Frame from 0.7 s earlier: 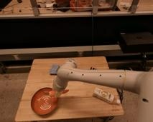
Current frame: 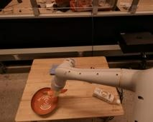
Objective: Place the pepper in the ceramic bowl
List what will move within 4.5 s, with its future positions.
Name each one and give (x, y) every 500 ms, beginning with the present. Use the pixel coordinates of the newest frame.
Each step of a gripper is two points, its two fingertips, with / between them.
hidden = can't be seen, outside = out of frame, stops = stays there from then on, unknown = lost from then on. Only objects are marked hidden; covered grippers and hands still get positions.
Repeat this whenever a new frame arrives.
red chili pepper: (56, 92) (55, 92) (55, 92) (54, 92) (54, 92) (54, 92) (53, 92) (53, 91) (54, 95) (54, 98)
robot's right gripper: (52, 92)/(52, 91) (51, 92)/(51, 91) (50, 92)/(50, 90) (50, 91)/(49, 90) (49, 92)/(49, 91) (49, 92)/(48, 91) (49, 93)/(48, 89) (50, 96)/(47, 86) (51, 97)/(46, 85) (51, 97)/(46, 84)

